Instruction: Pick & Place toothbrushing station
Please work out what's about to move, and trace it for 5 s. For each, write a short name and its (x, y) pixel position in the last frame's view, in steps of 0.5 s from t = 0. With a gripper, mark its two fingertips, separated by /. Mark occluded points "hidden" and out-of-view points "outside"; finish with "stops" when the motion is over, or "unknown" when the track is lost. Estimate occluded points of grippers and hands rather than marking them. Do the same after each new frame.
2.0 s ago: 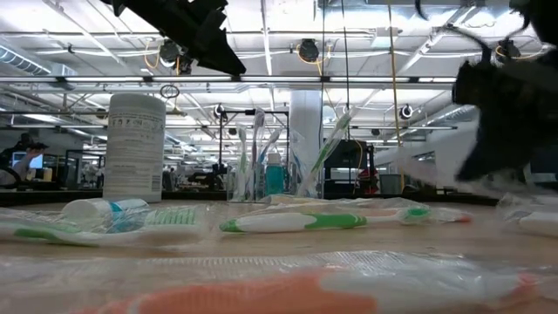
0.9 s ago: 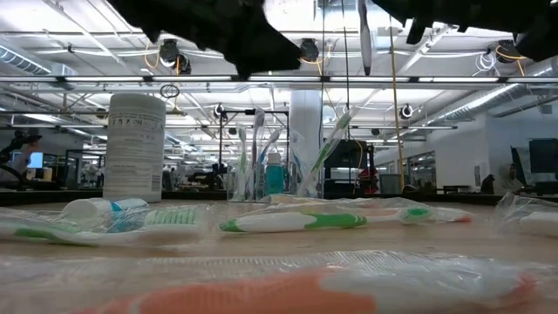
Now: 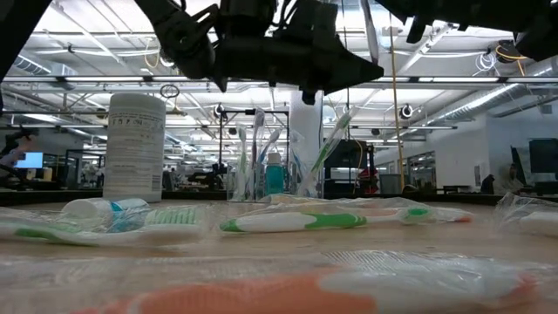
wrapped purple and white toothbrush: (366, 13) (364, 9) (364, 9) (363, 9) (357, 10) (354, 10) (352, 9) (341, 5) (321, 17) (318, 88) (325, 141)
robot's left gripper: (382, 69)/(382, 69) (383, 59)/(383, 58) (383, 56)/(383, 55) (378, 63)/(385, 53) (369, 86)/(382, 76) (373, 67)/(377, 64) (367, 51)/(368, 50) (352, 31)/(352, 31) (322, 42)/(323, 41) (319, 129)/(320, 128) (312, 148)/(320, 147)
robot's right gripper: outside outside outside outside outside outside (359, 6)/(359, 6) (362, 4)/(363, 9) (361, 6)/(362, 13) stops

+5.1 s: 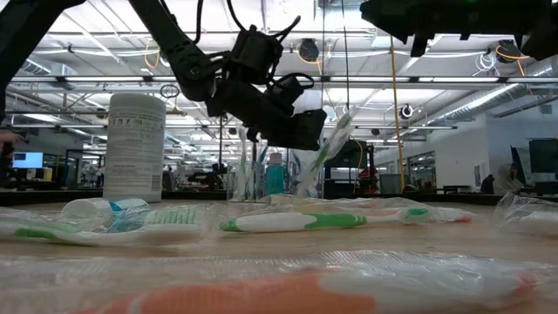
wrapped purple and white toothbrush: (327, 150) (327, 150) (327, 150) (326, 150) (317, 150) (304, 150) (301, 154) stops
wrapped green and white toothbrush: (323, 154) (323, 154) (323, 154) (323, 154) (321, 154) (318, 153) (316, 150) (314, 147) stops
robot's left gripper: (310, 146)/(320, 146) (310, 141)/(319, 142) (262, 52)/(267, 49) (211, 13)/(214, 8) (218, 15)/(221, 10) (219, 22)/(222, 17) stops
robot's right gripper: (361, 7)/(362, 14) (361, 26)/(363, 31) (358, 92)/(366, 95) (346, 127)/(354, 135) (329, 135)/(335, 143) (315, 131)/(315, 132) (313, 141)/(313, 141) (309, 125)/(311, 127) (299, 134)/(303, 137) (300, 133)/(300, 133) (306, 154)/(306, 154)

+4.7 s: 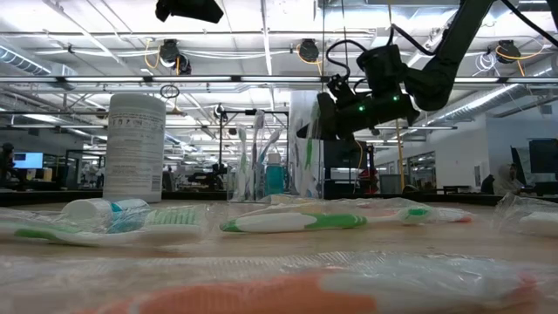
wrapped green and white toothbrush: (310, 147) (313, 148) (313, 148) (315, 148) (320, 150) stops
wrapped green and white toothbrush: (70, 230) (70, 230) (70, 230) (70, 230) (70, 230) (70, 230) (70, 230) (70, 230) (68, 231) (97, 154) (194, 47)
robot's left gripper: (219, 20)/(222, 16) (220, 20)/(222, 16) (219, 20)/(222, 16) (219, 21)/(222, 17) (214, 29)/(216, 25) (214, 48)/(214, 44) (211, 98)/(206, 92) (182, 183)/(162, 170) (172, 202)/(127, 194) (150, 225)/(131, 223) outside
robot's right gripper: (300, 134)/(300, 134) (305, 154)/(305, 154) (305, 153)/(305, 153) (308, 150)/(312, 152) (352, 138)/(355, 142) (362, 141)/(364, 145) (370, 143)/(370, 147) (370, 143)/(370, 147) (382, 158)/(382, 163) (380, 153)/(379, 158) (380, 152)/(379, 157)

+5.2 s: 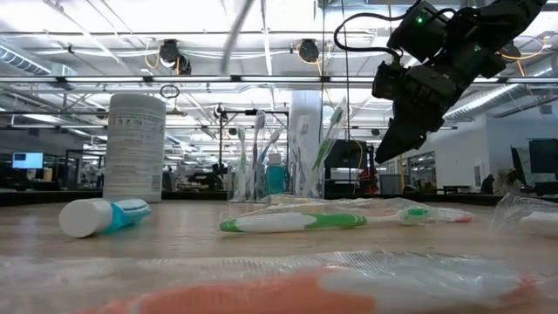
wrapped green and white toothbrush: (244, 10) (247, 108) (244, 143) (243, 155) stops
wrapped orange toothbrush with yellow bristles: (316, 203) (316, 203) (316, 203) (316, 203) (316, 203) (316, 203) (316, 203) (311, 179) (306, 155) (302, 131) (307, 147)
robot's left gripper: outside (248, 61)/(248, 61) (252, 114)/(253, 114) (243, 118)/(249, 118) (225, 56)/(234, 53) (207, 54)/(212, 49) stops
robot's right gripper: (380, 152)/(379, 157) (378, 152)/(378, 157) (374, 155)/(375, 159) (357, 139)/(356, 142) (313, 124)/(309, 126) (297, 197)/(298, 194) (306, 209)/(307, 208) (269, 84)/(269, 84) (275, 81)/(275, 81) (290, 98)/(290, 98) (303, 120)/(304, 120)

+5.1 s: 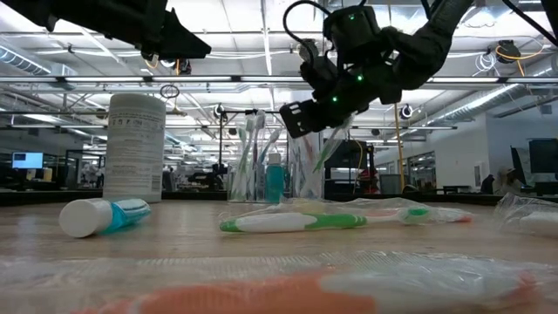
wrapped orange and white toothbrush: (266, 292) (266, 292) (266, 292) (266, 292) (266, 292) (266, 292) hidden hidden hidden (234, 39) (223, 94)
robot's left gripper: (207, 53)/(211, 49) (207, 53)/(211, 49) (207, 53)/(211, 48) (208, 58)/(211, 51) (185, 84)/(164, 71) (110, 135)/(46, 127) (103, 78)/outside outside outside (151, 44)/(150, 44) (191, 83)/(191, 84)
robot's right gripper: (305, 126)/(306, 126) (306, 128)/(307, 128) (300, 119)/(308, 116) (297, 74)/(308, 71) (299, 69)/(308, 64) (300, 71)/(309, 67) (299, 71)/(309, 68) (299, 68)/(310, 69) (300, 66)/(310, 67) stops

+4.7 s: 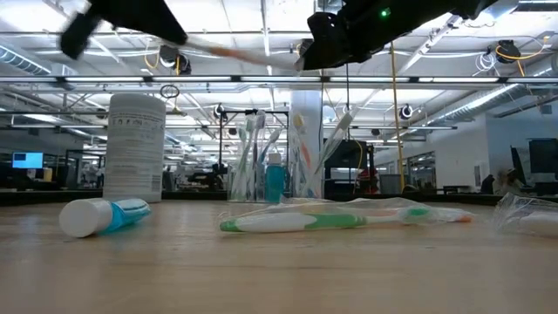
wrapped orange and white toothbrush: (234, 53) (215, 121) (232, 135) (238, 146) (245, 157) (243, 157) (242, 157) stops
robot's left gripper: (185, 40)/(185, 40) (196, 96)/(195, 96) (220, 105)/(218, 106) (253, 99)/(252, 100) (249, 135)/(248, 136) (252, 127)/(250, 129) (259, 118)/(249, 131) (245, 45)/(244, 52) (192, 39)/(187, 30) (197, 58)/(191, 49) (208, 48)/(203, 38)

